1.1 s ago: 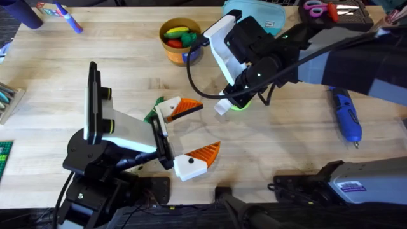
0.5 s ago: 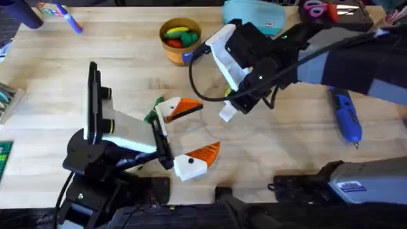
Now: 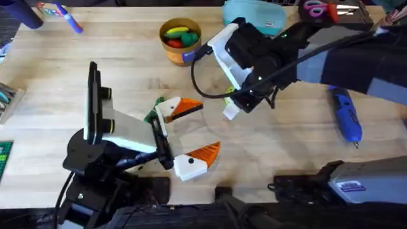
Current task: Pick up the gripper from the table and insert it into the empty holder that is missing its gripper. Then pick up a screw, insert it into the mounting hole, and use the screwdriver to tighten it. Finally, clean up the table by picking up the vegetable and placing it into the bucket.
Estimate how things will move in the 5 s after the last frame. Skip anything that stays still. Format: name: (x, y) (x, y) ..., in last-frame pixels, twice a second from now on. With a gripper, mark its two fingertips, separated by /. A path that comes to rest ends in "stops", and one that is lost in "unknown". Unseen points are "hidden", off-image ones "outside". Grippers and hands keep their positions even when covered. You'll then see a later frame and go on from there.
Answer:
lime green round screw holder: (238, 97) hidden hidden (242, 96) (243, 97) (245, 98) stops
right gripper: (236, 106)/(238, 97) (237, 104)/(240, 96) (237, 102)/(240, 94) (237, 100)/(239, 93) (238, 101)/(240, 94) (239, 99)/(241, 95) (241, 98)/(242, 94) (244, 97)/(245, 93) (247, 96)/(249, 92) (247, 98)/(248, 93) (244, 102)/(246, 96)

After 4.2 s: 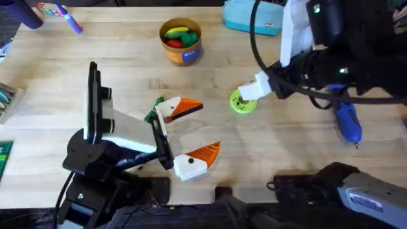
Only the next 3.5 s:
right gripper: (249, 95)/(250, 91) (246, 99)/(247, 94) (243, 103)/(245, 97) (241, 106)/(244, 100) (242, 105)/(244, 101) stops

